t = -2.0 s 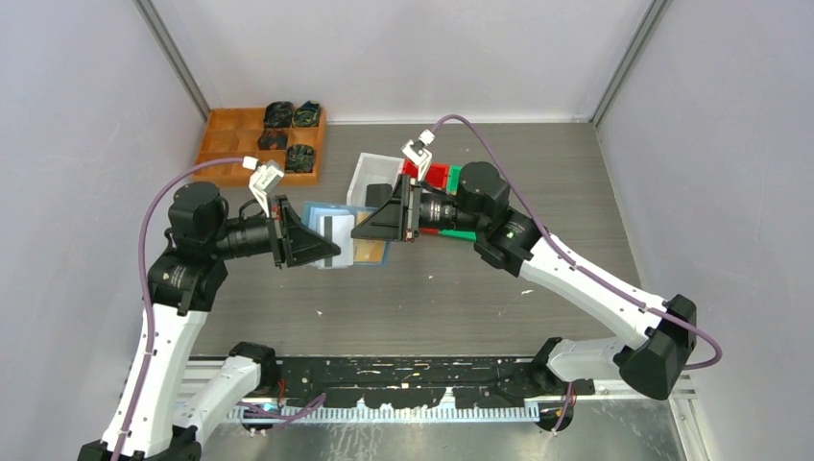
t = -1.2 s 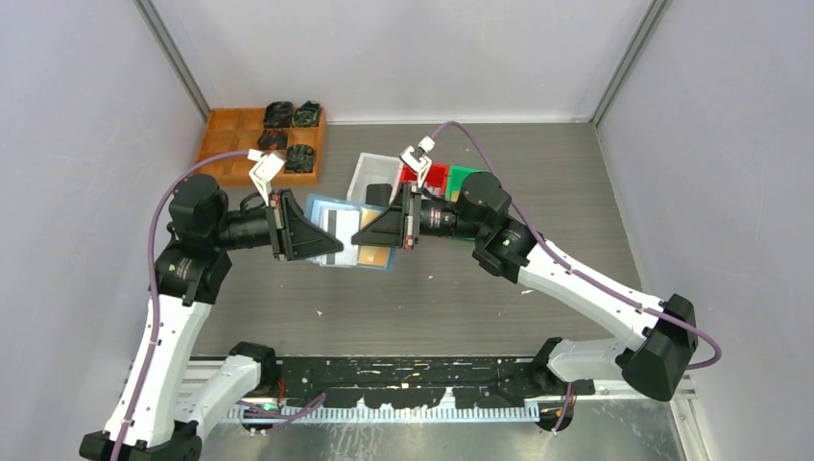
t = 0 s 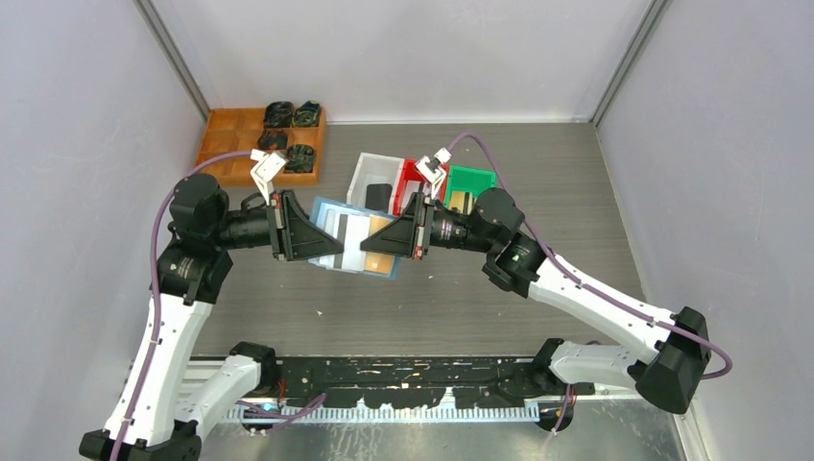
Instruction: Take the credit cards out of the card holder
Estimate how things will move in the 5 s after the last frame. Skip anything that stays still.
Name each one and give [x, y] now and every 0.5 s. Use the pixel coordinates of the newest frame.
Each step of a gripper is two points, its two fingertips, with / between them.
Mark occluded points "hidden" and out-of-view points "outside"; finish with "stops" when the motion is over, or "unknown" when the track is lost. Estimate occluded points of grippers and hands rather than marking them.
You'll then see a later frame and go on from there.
white card with dark stripe: [350, 242] [353, 241] [355, 239] [358, 237] [380, 236] [409, 215] [439, 187] [445, 182] [442, 184] [434, 189] [421, 201]
orange card: [380, 245] [382, 244] [384, 243] [386, 241] [377, 237] [368, 241] [360, 249] [359, 251] [361, 250] [364, 248] [366, 245]
robot's left gripper: [342, 243]/[342, 244] [342, 240]/[342, 242] [342, 240]/[342, 242] [342, 239]/[342, 240] [341, 237]/[341, 239] [333, 234]/[334, 237] [324, 249]/[326, 251] [325, 249]/[327, 251] [327, 249]/[329, 251] stops
robot's right gripper: [362, 243]/[362, 243] [362, 238]/[362, 238] [366, 239]/[366, 239] [364, 244]/[364, 243] [375, 245]/[375, 245] [429, 203]/[429, 203] [443, 192]/[444, 192] [438, 192]/[439, 192] [438, 190]/[438, 191] [425, 190]/[426, 190] [409, 192]/[419, 196]

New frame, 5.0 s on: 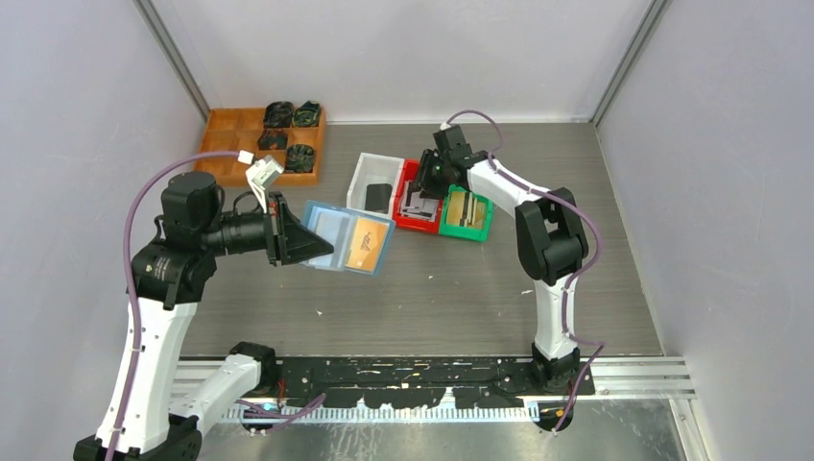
blue card holder: [346, 238] [347, 232] [348, 222] [345, 226] [345, 227] [346, 227] [356, 256] [355, 287] [335, 296] [322, 296] [321, 280]
orange card: [366, 245] [370, 237] [373, 226] [369, 232] [370, 230] [371, 229] [378, 251] [371, 276] [352, 283] [340, 282] [337, 264]
robot's left gripper: [331, 243]/[332, 245] [332, 237]/[333, 240] [333, 227]/[334, 230] [331, 228]/[332, 231] [331, 229]/[331, 231] [331, 227]/[331, 229] [320, 218]/[335, 250] [324, 229]/[334, 266] [334, 251]/[337, 276] [337, 269]/[337, 272] [337, 255]/[338, 257]
robot's right gripper: [408, 192]/[420, 196] [409, 161]/[442, 169] [398, 191]/[410, 197] [382, 217]/[384, 210] [396, 230]/[398, 218] [371, 242]/[373, 239] [393, 255]/[394, 254] [388, 294]/[389, 293] [368, 294]/[368, 293] [352, 290]/[352, 289] [346, 273]/[351, 263]

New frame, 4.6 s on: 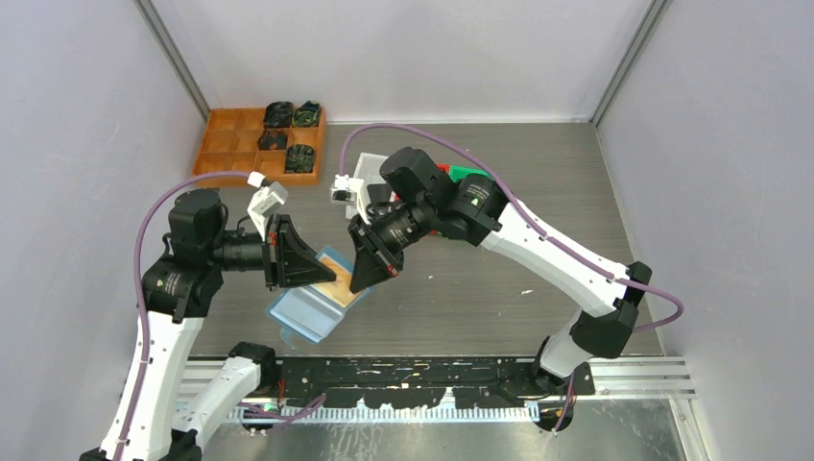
blue card holder: [319, 295] [322, 274] [324, 262] [326, 260] [326, 259] [326, 258] [328, 260] [357, 283] [367, 294] [367, 296] [361, 302]
orange card: [337, 281] [337, 257] [338, 244] [339, 242] [339, 240] [338, 239] [338, 239] [357, 264] [362, 277] [359, 280] [351, 285]
robot's left gripper: [337, 270]/[337, 272] [337, 246]/[337, 247] [336, 229]/[336, 231] [336, 228]/[336, 229] [336, 230]/[336, 231] [336, 228]/[336, 229] [336, 225]/[337, 228] [335, 247]/[338, 262] [336, 263]/[337, 272] [336, 273]/[336, 281] [336, 269]/[335, 288]
robot's right gripper: [351, 290]/[352, 288] [344, 256]/[350, 246] [336, 227]/[338, 221] [331, 218]/[331, 215] [333, 223]/[332, 219] [354, 235]/[353, 230] [345, 238]/[345, 238] [367, 262]/[368, 261] [366, 273]/[367, 272] stops

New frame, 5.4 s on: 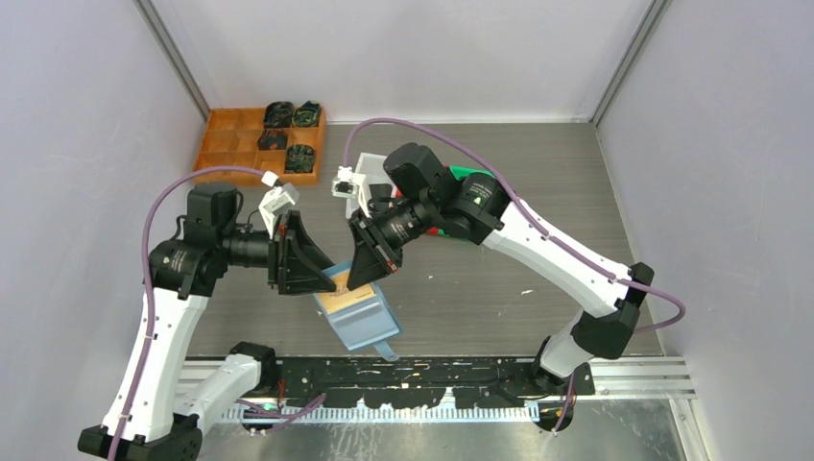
blue card holder: [356, 306] [351, 297] [357, 273] [356, 279] [357, 280] [360, 284] [363, 283] [362, 266] [359, 242] [354, 234] [347, 225]
orange card: [346, 289] [341, 283] [345, 263] [342, 266] [343, 266] [343, 273] [345, 274] [344, 258] [342, 237] [340, 230] [335, 221]
robot's left gripper: [338, 270]/[336, 285] [337, 278]/[337, 279] [339, 259]/[340, 260] [338, 260]/[338, 261] [339, 262]/[339, 263] [340, 258]/[340, 269] [340, 268]/[340, 269] [341, 248]/[341, 249] [335, 231]/[336, 232] [333, 226]/[334, 226] [331, 212]/[331, 213]
robot's right gripper: [349, 285]/[350, 283] [336, 273]/[338, 269] [339, 248]/[340, 245] [333, 243]/[333, 242] [351, 253]/[351, 251] [352, 259]/[352, 259] [352, 262]/[353, 260] [380, 216]/[387, 212] [353, 245]/[359, 247] [348, 236]/[353, 237] [341, 227]/[343, 229]

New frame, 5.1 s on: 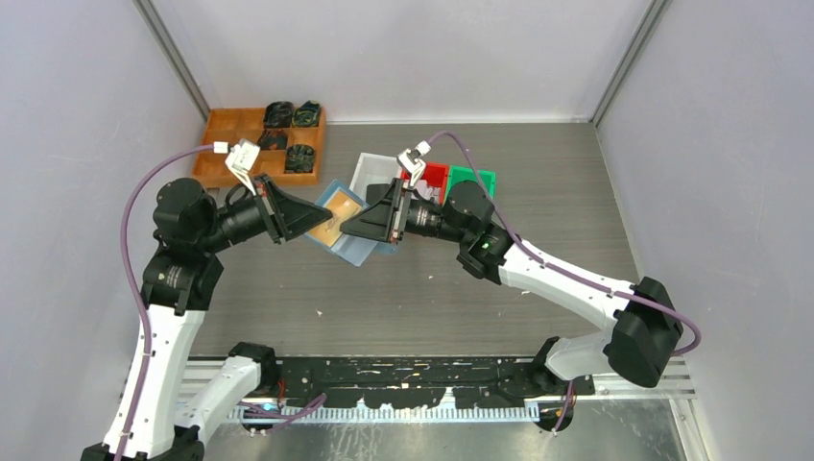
orange card: [334, 219] [333, 215] [334, 216] [342, 223] [344, 224] [346, 225] [348, 226] [347, 225] [344, 221] [353, 224] [373, 219]
robot's left gripper: [330, 211]/[331, 212] [330, 207]/[330, 208] [331, 207]/[332, 209] [336, 214]/[337, 216] [337, 216]/[337, 217] [338, 216]/[338, 217] [338, 216]/[339, 217] [337, 216]/[337, 217] [335, 213]/[335, 213] [331, 208]/[332, 209] [320, 196]/[322, 198]
robot's right gripper: [340, 227]/[342, 228] [340, 223]/[340, 224] [345, 224]/[344, 224] [353, 230]/[353, 230] [353, 231]/[353, 231] [356, 232]/[356, 232] [359, 235]/[359, 235] [357, 229]/[356, 230] [355, 225]/[354, 225] [364, 229]/[363, 229] [383, 226]/[383, 226]

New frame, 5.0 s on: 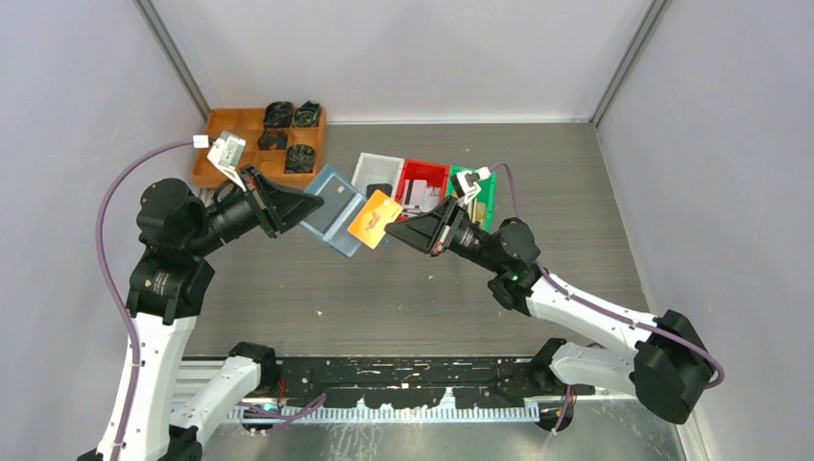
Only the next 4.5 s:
blue card holder: [333, 210] [330, 215] [341, 245] [347, 261] [345, 264] stops
orange card: [375, 219] [420, 206] [481, 198] [476, 199] [467, 201] [462, 200] [462, 204] [462, 208] hidden [460, 208]
robot's left gripper: [319, 195]/[321, 197] [306, 196]/[309, 197] [327, 228]/[329, 230] [334, 243]/[334, 245] [334, 244]/[335, 246] [333, 249]/[334, 251] [331, 252]/[332, 254] [331, 252]/[332, 254] [331, 256]/[332, 258] [334, 247]/[334, 249]
robot's right gripper: [386, 225]/[386, 225] [431, 198]/[431, 198] [487, 201]/[488, 201] [483, 206]/[483, 206] [465, 198]/[465, 198] [460, 197]/[460, 197] [463, 195]/[471, 197] [413, 196]/[436, 197] [379, 246]/[392, 240] [360, 272]/[365, 264]

